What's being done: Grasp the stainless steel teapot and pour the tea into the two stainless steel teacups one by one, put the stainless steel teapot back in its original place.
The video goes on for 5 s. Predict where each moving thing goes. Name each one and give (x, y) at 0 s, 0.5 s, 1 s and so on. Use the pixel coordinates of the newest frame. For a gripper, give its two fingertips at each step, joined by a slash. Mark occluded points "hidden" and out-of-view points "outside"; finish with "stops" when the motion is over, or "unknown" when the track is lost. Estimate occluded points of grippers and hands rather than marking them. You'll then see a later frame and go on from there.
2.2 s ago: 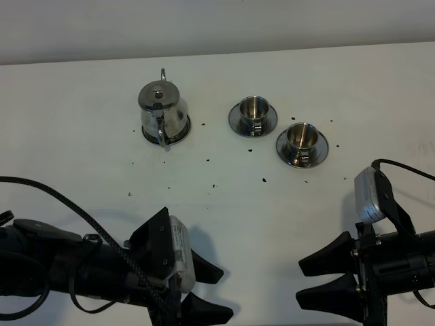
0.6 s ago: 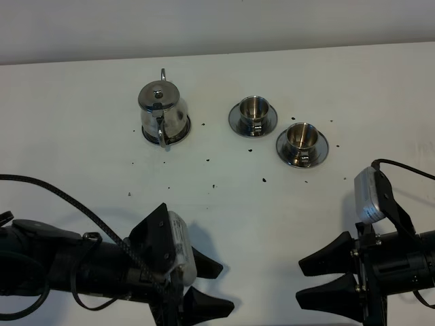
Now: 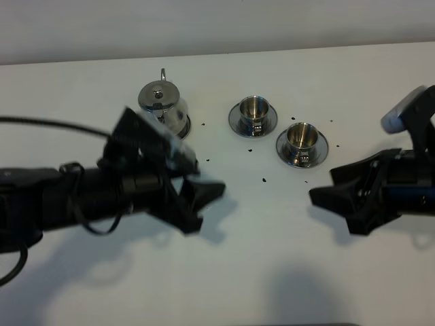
left gripper: (199, 171)/(225, 187) (198, 108)/(212, 113) (224, 116)/(240, 122) (153, 111)/(182, 125) (134, 108)/(166, 125) (136, 107)/(168, 125) (150, 111)/(179, 126) (159, 112)/(186, 126) (157, 108)/(184, 122) (162, 109)/(194, 121) (161, 125)/(197, 135)
right gripper: (330, 173)/(309, 194) (362, 171)/(347, 176) outside outside outside outside outside outside outside outside outside

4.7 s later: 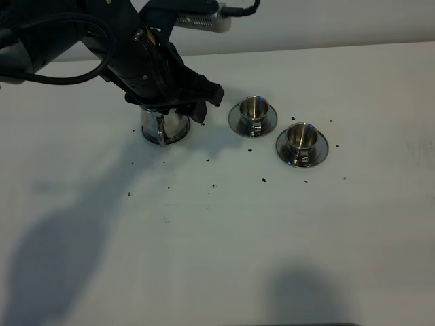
left gripper: (166, 111)/(203, 122) (157, 137)/(192, 144) (134, 142)/(169, 146) (129, 134)/(164, 137) (137, 135)/(170, 134) (144, 134)/(175, 132) (144, 134)/(176, 132) (144, 134)/(175, 133) (143, 135)/(175, 133) (146, 136)/(176, 134) (148, 134)/(176, 131)

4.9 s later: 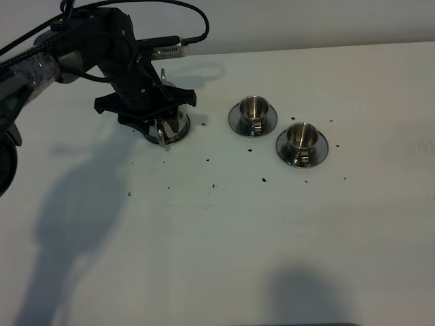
stainless steel teapot: (163, 111) (165, 108) (166, 106) (167, 106) (167, 106) (165, 102) (172, 87) (199, 83) (222, 84) (229, 86) (237, 87)
left gripper: (148, 134)/(176, 132) (153, 130)/(178, 128) (160, 128)/(174, 126) (162, 128)/(172, 127) (160, 129)/(170, 129) (156, 125)/(165, 125) (159, 111)/(167, 112) (175, 103)/(182, 106) (190, 98)/(196, 103) (197, 95)/(202, 101) (204, 92)/(208, 98)

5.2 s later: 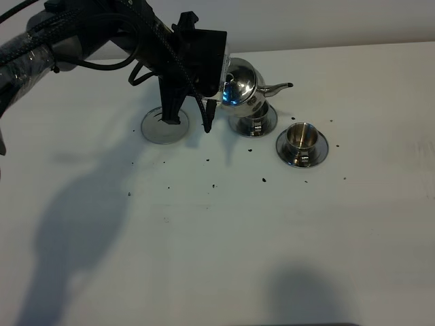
stainless steel teapot: (241, 88) (238, 76) (238, 69) (252, 72) (262, 67) (268, 76) (269, 78) stops
left gripper: (207, 90)/(211, 97) (205, 77)/(209, 84) (207, 67)/(209, 74) (222, 65)/(223, 72) (233, 57)/(234, 64) (242, 63)/(241, 70) (244, 64)/(243, 71) stops

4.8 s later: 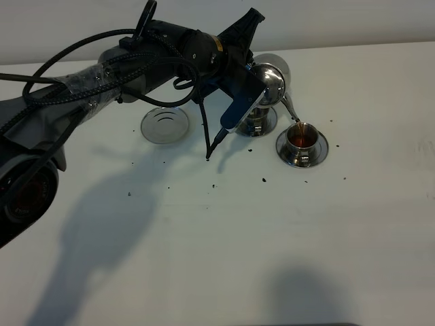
stainless steel teapot: (267, 81) (268, 80) (268, 79) (268, 79) (268, 80) (264, 81) (255, 71) (251, 82) (246, 93) (231, 93) (196, 67)
left gripper: (247, 64)/(245, 71) (247, 63)/(245, 69) (248, 62)/(246, 68) (248, 61)/(246, 68) (246, 63)/(244, 70) (238, 69)/(238, 76) (223, 69)/(225, 76) (218, 84)/(222, 91) (213, 99)/(218, 106) (199, 103)/(205, 109) (168, 75)/(173, 81)

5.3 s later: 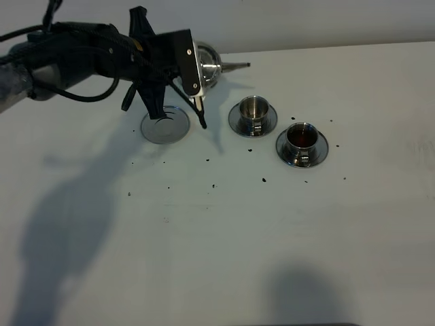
stainless steel teapot: (198, 67) (202, 75) (202, 77) (201, 75) (201, 76) (201, 72) (203, 68) (208, 63) (210, 62) (211, 60) (212, 58)
left gripper: (171, 70)/(173, 77) (173, 71)/(175, 78) (174, 71)/(175, 77) (175, 67)/(175, 74) (177, 63)/(177, 70) (180, 57)/(179, 64) (183, 54)/(181, 61) (188, 50)/(186, 57) (190, 48)/(188, 54) (192, 46)/(189, 53) (193, 45)/(190, 51)

